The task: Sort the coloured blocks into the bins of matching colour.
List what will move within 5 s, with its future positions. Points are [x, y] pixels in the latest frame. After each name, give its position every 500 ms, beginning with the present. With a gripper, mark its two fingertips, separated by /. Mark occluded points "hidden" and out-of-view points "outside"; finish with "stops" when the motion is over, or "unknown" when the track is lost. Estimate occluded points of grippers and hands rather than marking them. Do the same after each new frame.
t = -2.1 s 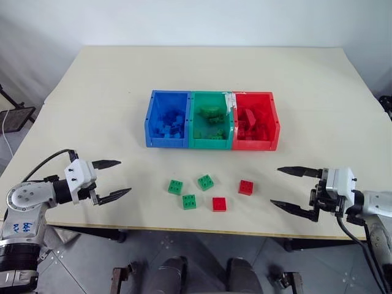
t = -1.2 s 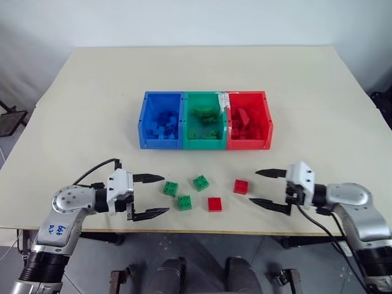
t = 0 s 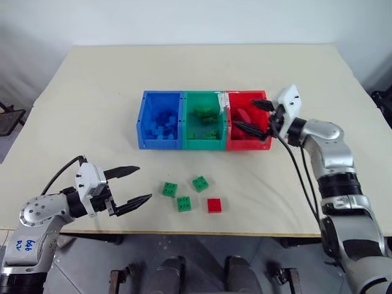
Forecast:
red block: [214, 205] [215, 205] [213, 205] [222, 184] [237, 145] [245, 131] [246, 132] [249, 133] [251, 133] stops
green block: [200, 184] [200, 183] [198, 184] [200, 184] [199, 184] [198, 185] [198, 185] [200, 185] [203, 183] [209, 166] [209, 133]
left gripper: [140, 168]/[152, 195] [158, 169]/[166, 198] [149, 178]/[156, 207] [141, 181]/[149, 210] [144, 167]/[156, 195] [129, 165]/[144, 190] [125, 170]/[139, 194] [174, 169]/[184, 193] [195, 176]/[204, 191] [201, 164]/[208, 175] [203, 125]/[212, 137]
right gripper: [251, 102]/[234, 123] [277, 168]/[271, 197] [236, 183]/[236, 213] [222, 172]/[221, 193] [242, 132]/[234, 144] [259, 134]/[253, 155] [268, 165]/[266, 196] [273, 171]/[268, 203] [267, 173]/[259, 204] [271, 170]/[260, 199] [294, 156]/[273, 179]

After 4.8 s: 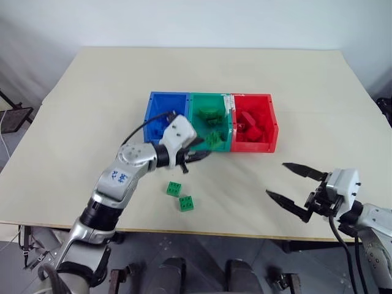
red block: [241, 128] [237, 127] [230, 126] [236, 127] stops
red block: [254, 134] [250, 133] [243, 132] [249, 133] stops
green block: [213, 140] [203, 126] [197, 126] [203, 126] [202, 127] [203, 126] [203, 126] [203, 127] [199, 129] [199, 131] [200, 132]
green block: [186, 203] [184, 204] [179, 205] [184, 205] [183, 205] [184, 204] [189, 184] [200, 137] [201, 119] [202, 123] [203, 123]
green block: [174, 189] [171, 190] [166, 191] [171, 190] [170, 192] hidden hidden hidden [165, 199] stops
left gripper: [205, 139]/[212, 151] [200, 108]/[213, 120] [151, 152]/[159, 178] [126, 172]/[133, 200] [165, 184]/[171, 209] [182, 193]/[188, 214] [188, 178]/[194, 192] [199, 133]/[207, 143] [192, 111]/[205, 130] [128, 155]/[138, 181] [144, 182]/[144, 213]
right gripper: [282, 164]/[266, 190] [307, 147]/[281, 167] [268, 154]/[256, 183] [258, 168]/[254, 198] [268, 177]/[262, 208] [272, 180]/[264, 210] [277, 173]/[265, 202] [292, 163]/[272, 187] [297, 153]/[274, 177] [270, 161]/[259, 191] [264, 178]/[261, 210]

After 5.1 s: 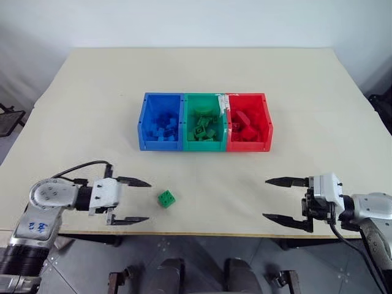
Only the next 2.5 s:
green block: [166, 199] [165, 200] [172, 192] [183, 173] [193, 154] [203, 134]
left gripper: [151, 186]/[149, 218] [170, 182]/[158, 209] [176, 181]/[169, 198] [171, 170]/[171, 184] [152, 159]/[158, 177] [134, 147]/[144, 170]
right gripper: [265, 181]/[262, 214] [266, 198]/[263, 233] [266, 190]/[260, 225] [267, 173]/[257, 204] [273, 162]/[261, 192] [278, 152]/[264, 180]

